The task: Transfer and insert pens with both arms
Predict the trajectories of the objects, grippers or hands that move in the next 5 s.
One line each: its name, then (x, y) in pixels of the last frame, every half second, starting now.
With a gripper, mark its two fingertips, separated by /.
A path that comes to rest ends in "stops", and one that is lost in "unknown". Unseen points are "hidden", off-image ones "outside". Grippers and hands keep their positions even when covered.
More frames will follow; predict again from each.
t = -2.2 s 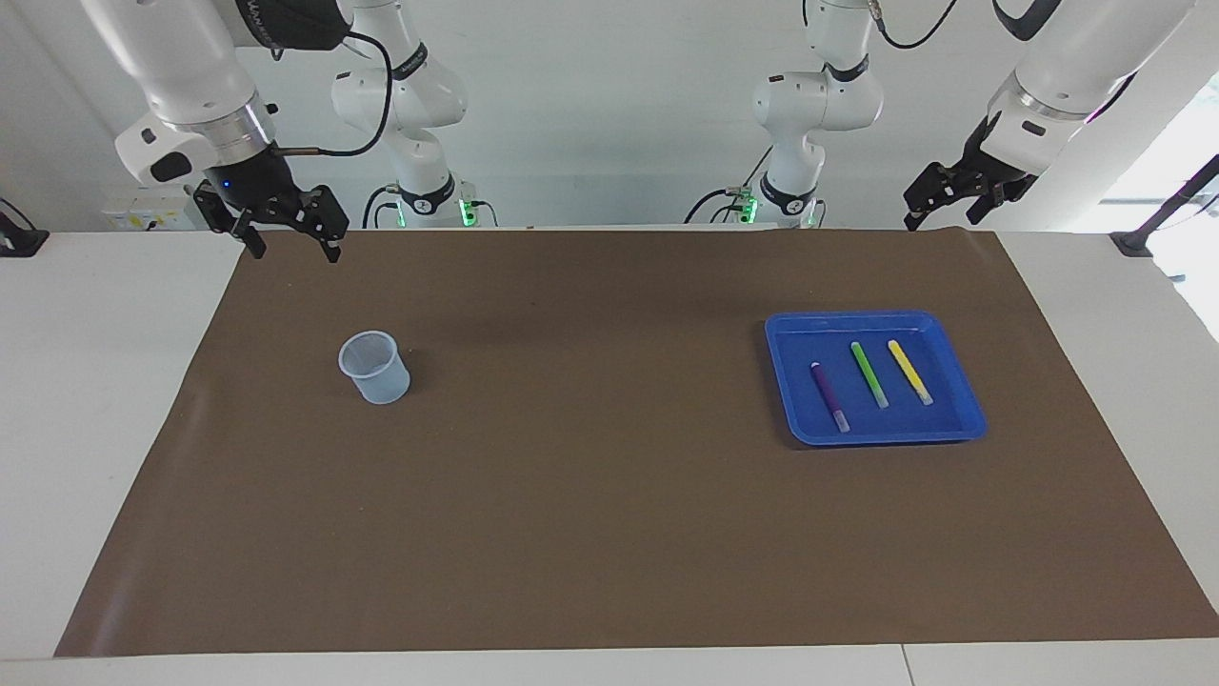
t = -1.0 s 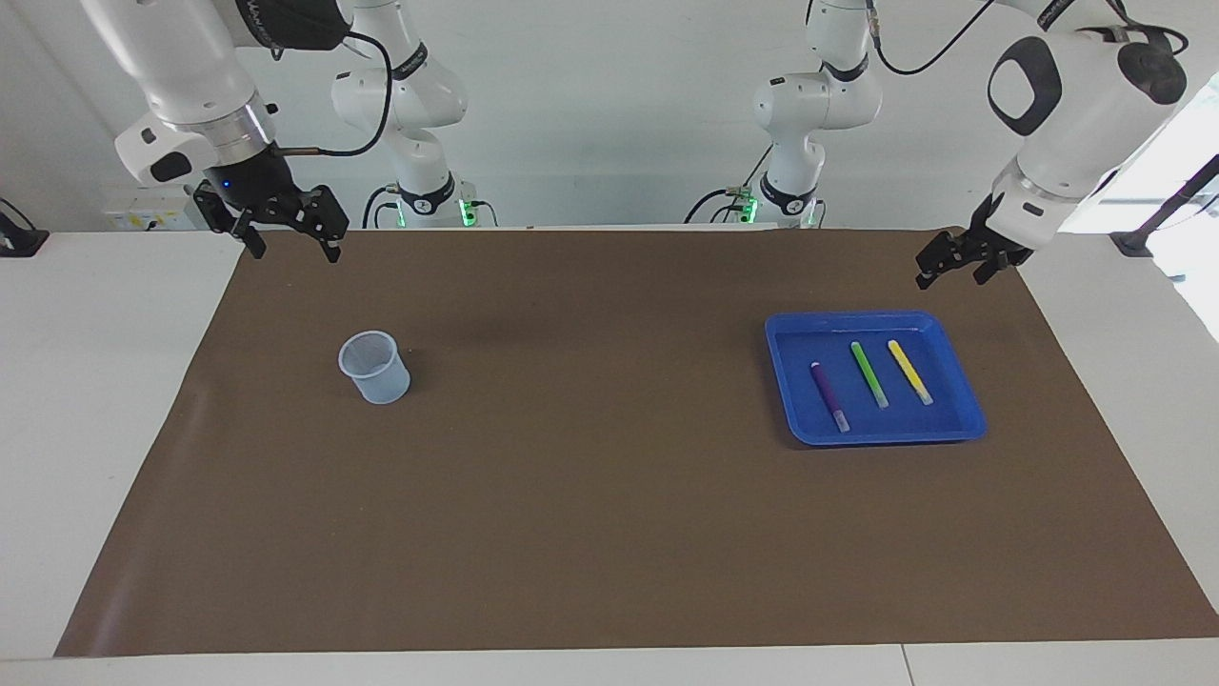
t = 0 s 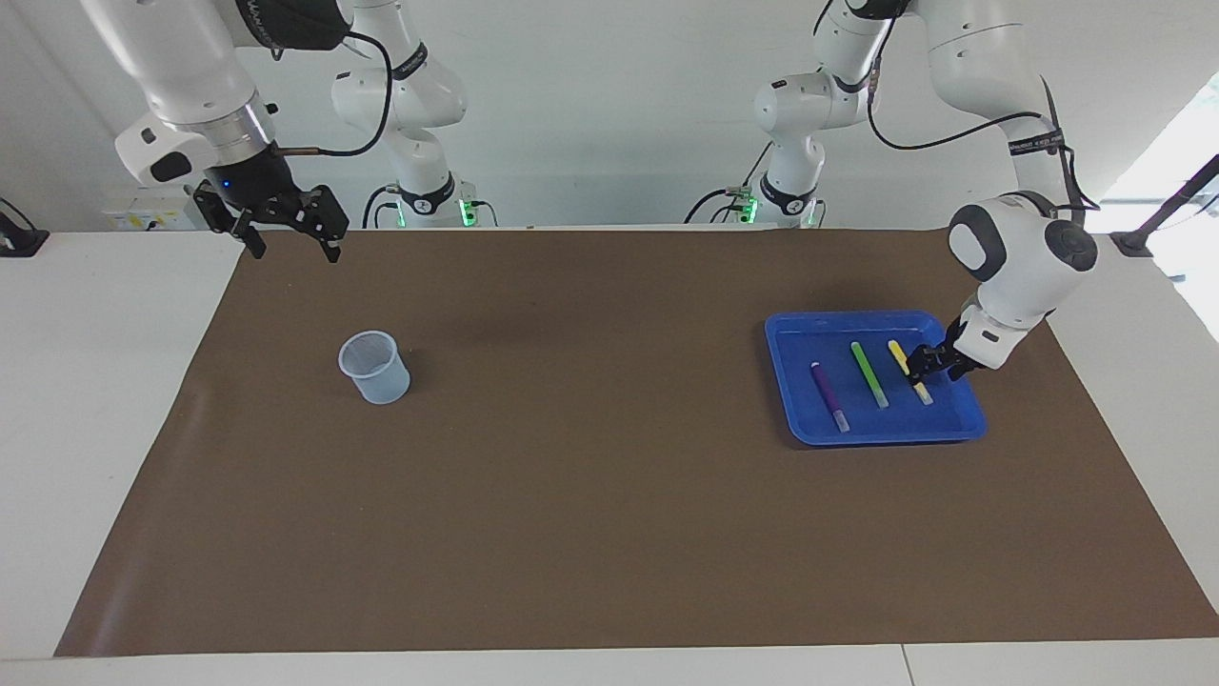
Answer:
yellow pen: (910, 372) (910, 372) (911, 372) (915, 372) (920, 370) (934, 361) (919, 347) (830, 298) (769, 265) (706, 237) (649, 225)
robot's left gripper: (916, 383)/(953, 378) (912, 384)/(945, 381) (906, 381)/(932, 377) (915, 380)/(923, 379) (916, 380)/(924, 379) (934, 371)/(942, 369) (905, 353)/(912, 349) (833, 309)/(835, 302) (757, 272)/(755, 263) (694, 235)/(691, 226) (652, 236)/(648, 227)
robot's right gripper: (262, 251)/(332, 256) (262, 251)/(332, 256) (261, 251)/(331, 256) (259, 251)/(330, 256) (259, 251)/(330, 256) (258, 251)/(329, 256) (258, 251)/(328, 256) (258, 251)/(328, 256) (318, 254)/(382, 247) (421, 245)/(476, 229) (512, 222)/(569, 207)

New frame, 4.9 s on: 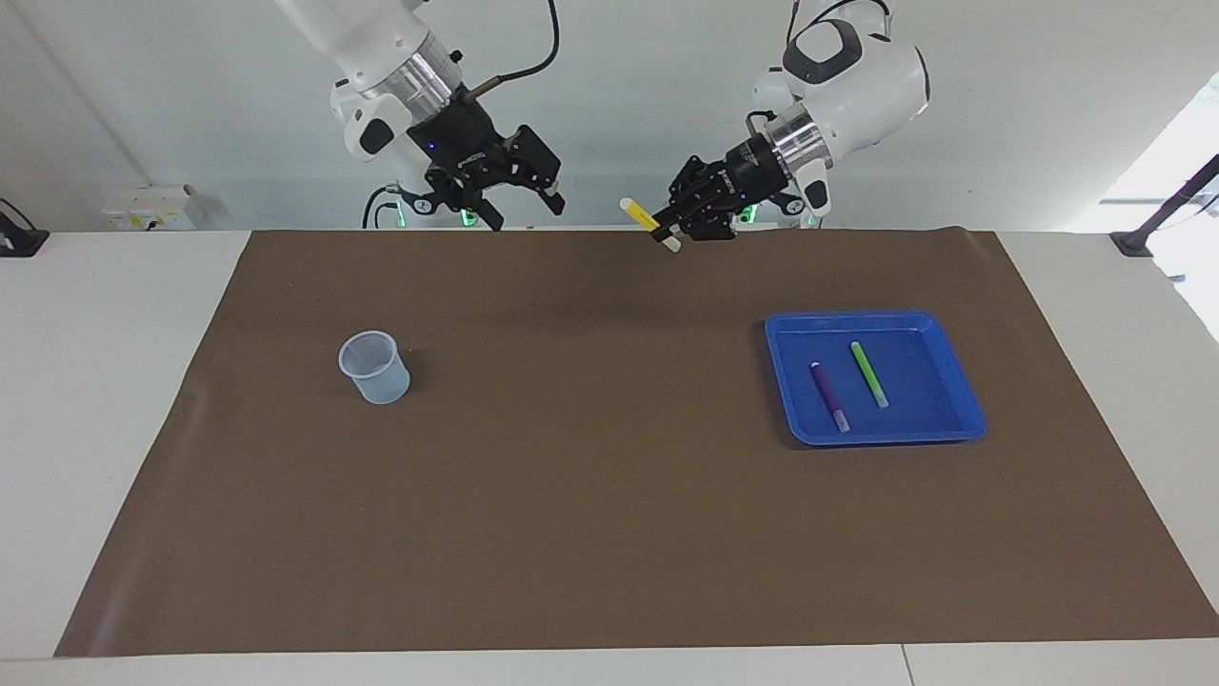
yellow pen: (649, 225) (648, 225) (648, 225) (649, 225) (649, 225) (649, 226) (639, 232) (576, 261) (472, 301) (392, 319) (350, 332)
robot's left gripper: (656, 237)/(653, 227) (651, 235)/(647, 226) (653, 237)/(648, 228) (654, 238)/(649, 228) (654, 238)/(649, 228) (654, 239)/(649, 229) (659, 244)/(649, 227) (683, 258)/(652, 208) (713, 277)/(678, 230) (747, 286)/(724, 242) (817, 292)/(800, 251)
robot's right gripper: (502, 225)/(559, 210) (562, 213)/(623, 195) (579, 213)/(641, 192) (604, 216)/(658, 195) (610, 223)/(654, 205) (629, 220)/(641, 215) (627, 222)/(639, 217) (574, 251)/(586, 247) (455, 299)/(468, 297) (360, 316)/(373, 315) (327, 326)/(339, 325)

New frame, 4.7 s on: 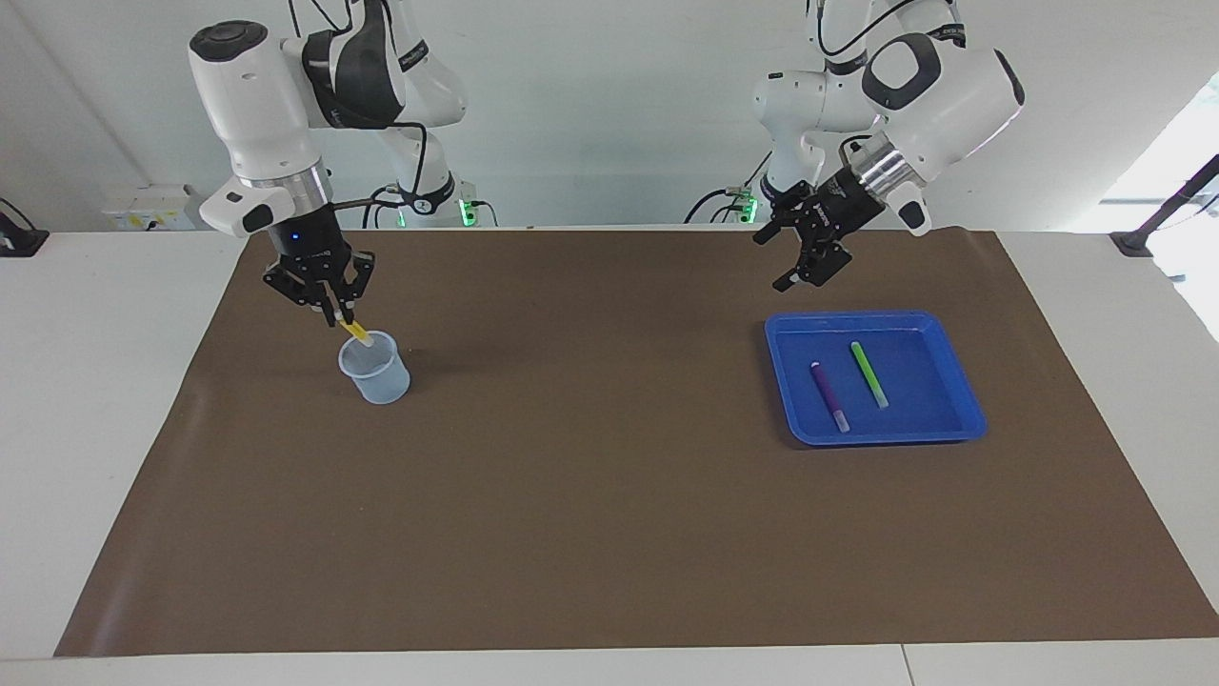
yellow pen: (352, 328) (348, 335) (350, 350) (356, 364) (363, 370) (370, 373) (377, 376) stops
green pen: (869, 373) (869, 373) (869, 373) (869, 373) (869, 373) (869, 373) (869, 373) (869, 374) (873, 375) (886, 368) (872, 331)
robot's left gripper: (773, 287)/(754, 244) (838, 291)/(829, 252) (876, 298)/(890, 270) (882, 345)/(919, 331) (860, 370)/(901, 364) (848, 376)/(886, 373) (856, 379)/(878, 377) (865, 379)/(873, 379) (868, 380)/(877, 380) (888, 371)/(897, 371) (886, 342)/(893, 341)
robot's right gripper: (336, 321)/(349, 319) (328, 326)/(340, 325) (334, 342)/(345, 340) (341, 361)/(352, 360) (316, 359)/(356, 357) (284, 340)/(346, 339) (265, 293)/(331, 294) (262, 268)/(332, 271) (276, 262)/(346, 263) stops

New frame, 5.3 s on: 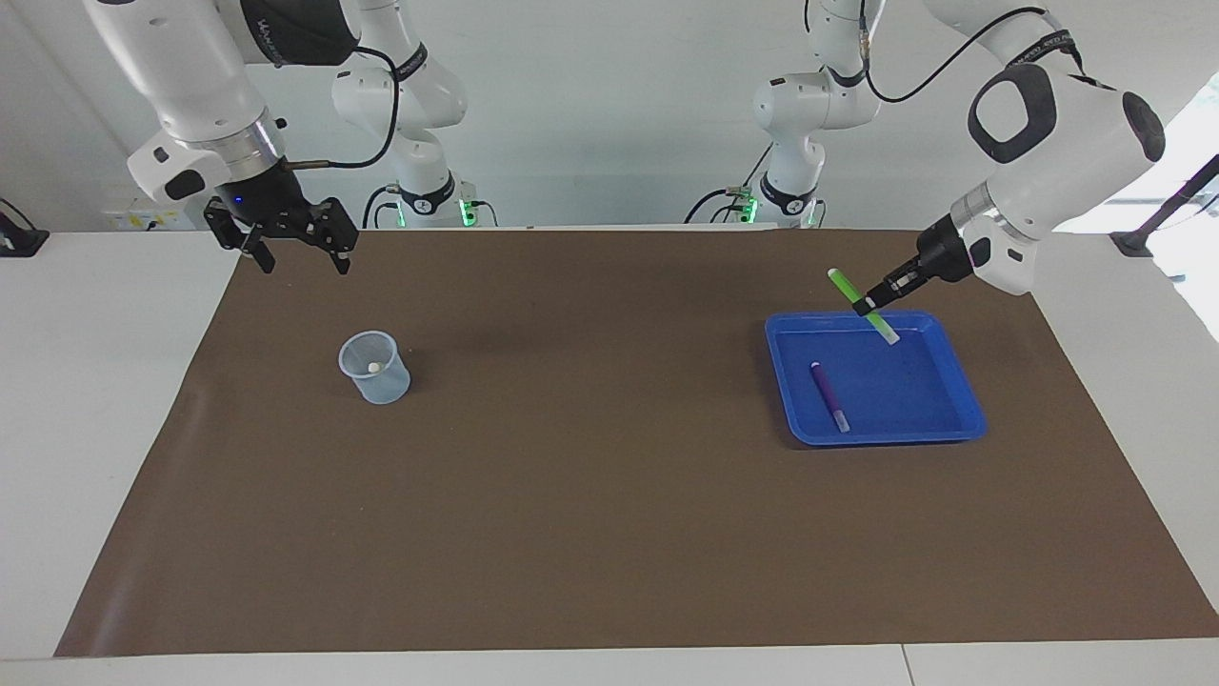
green pen: (863, 307) (819, 273) (738, 221) (674, 220) (638, 222) (631, 223) (632, 223) (632, 223) (620, 229) (565, 263) (469, 304)
robot's left gripper: (862, 313)/(867, 310) (799, 268)/(800, 261) (743, 227)/(742, 219) (658, 228)/(655, 219) (629, 229)/(625, 221) (632, 230)/(627, 222) (633, 230)/(628, 222) (633, 231)/(628, 223) (633, 232)/(628, 223) (663, 250)/(634, 206) (770, 295)/(723, 251)
robot's right gripper: (271, 266)/(342, 268) (260, 266)/(330, 268) (275, 266)/(345, 267) (426, 256)/(484, 243) (528, 226)/(586, 207) (581, 209)/(641, 186) (583, 221)/(637, 197) (608, 218)/(625, 211) (612, 217)/(623, 212) (551, 254)/(563, 250) (452, 299)/(464, 297)

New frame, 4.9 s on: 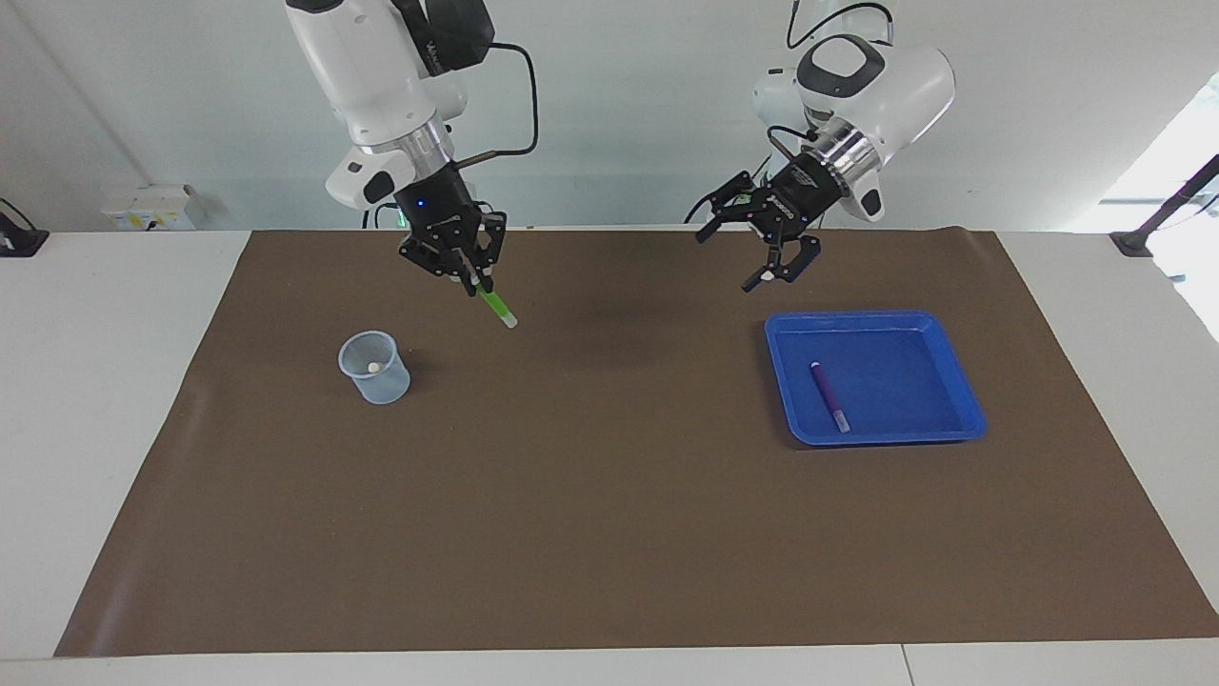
green pen: (488, 299) (405, 315) (367, 327) (362, 345) (368, 362) (374, 378) stops
robot's left gripper: (753, 291)/(709, 245) (808, 306)/(756, 264) (789, 304)/(749, 266) (786, 311)/(777, 278) (811, 333)/(828, 309) (833, 358)/(872, 349) (815, 377)/(853, 374) (810, 384)/(845, 382) (811, 387)/(844, 385) (820, 388)/(831, 387) (822, 388)/(830, 387)
robot's right gripper: (465, 295)/(478, 292) (373, 309)/(385, 307) (339, 320)/(351, 319) (338, 332)/(350, 331) (340, 347)/(351, 346) (306, 346)/(360, 341) (281, 313)/(344, 310) (245, 281)/(315, 283) (275, 279)/(346, 281) (270, 269)/(341, 271) (270, 266)/(341, 271)

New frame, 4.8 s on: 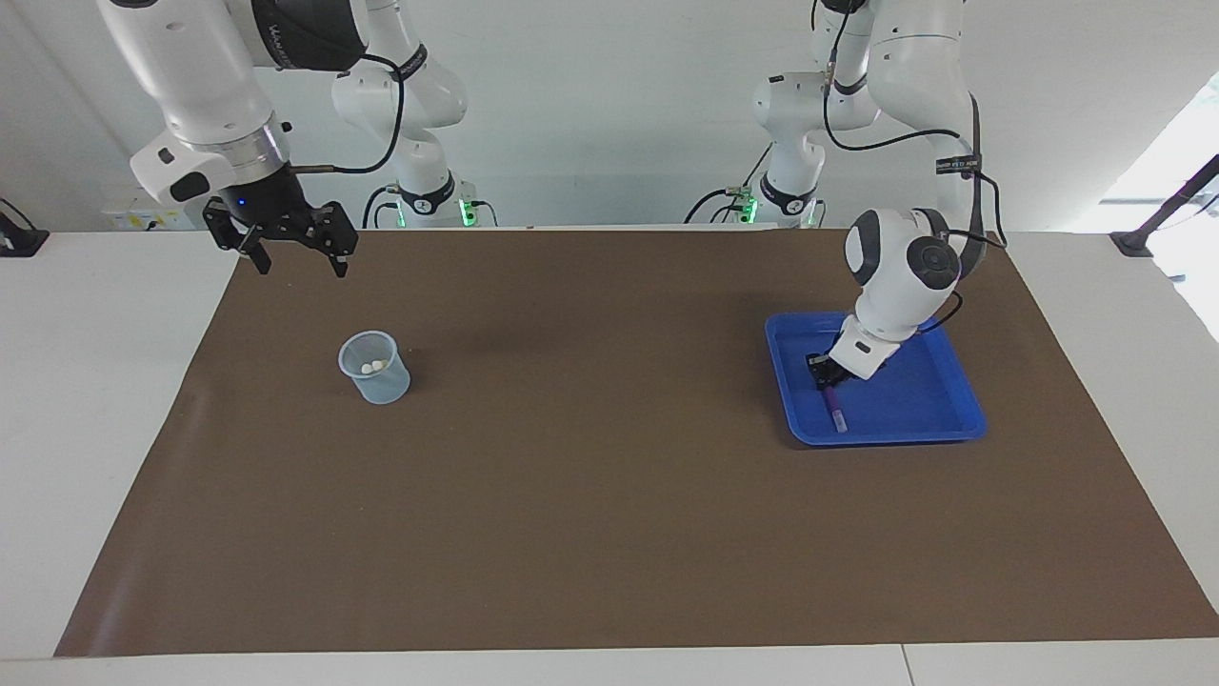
purple pen: (831, 396) (838, 393) (851, 383) (844, 358) (799, 293) (764, 272) (682, 256) (622, 240) (611, 234) stops
robot's left gripper: (821, 388)/(830, 387) (828, 386)/(836, 385) (841, 372)/(849, 371) (823, 330)/(830, 327) (781, 282)/(782, 275) (720, 268)/(717, 259) (634, 252)/(629, 244) (613, 237)/(608, 229) stops
robot's right gripper: (269, 267)/(341, 272) (271, 266)/(342, 271) (285, 259)/(355, 261) (285, 258)/(354, 260) (293, 258)/(362, 259) (401, 257)/(463, 243) (509, 242)/(569, 221) (553, 239)/(613, 214) (584, 235)/(627, 217) (583, 237)/(610, 227) (584, 232)/(612, 221)

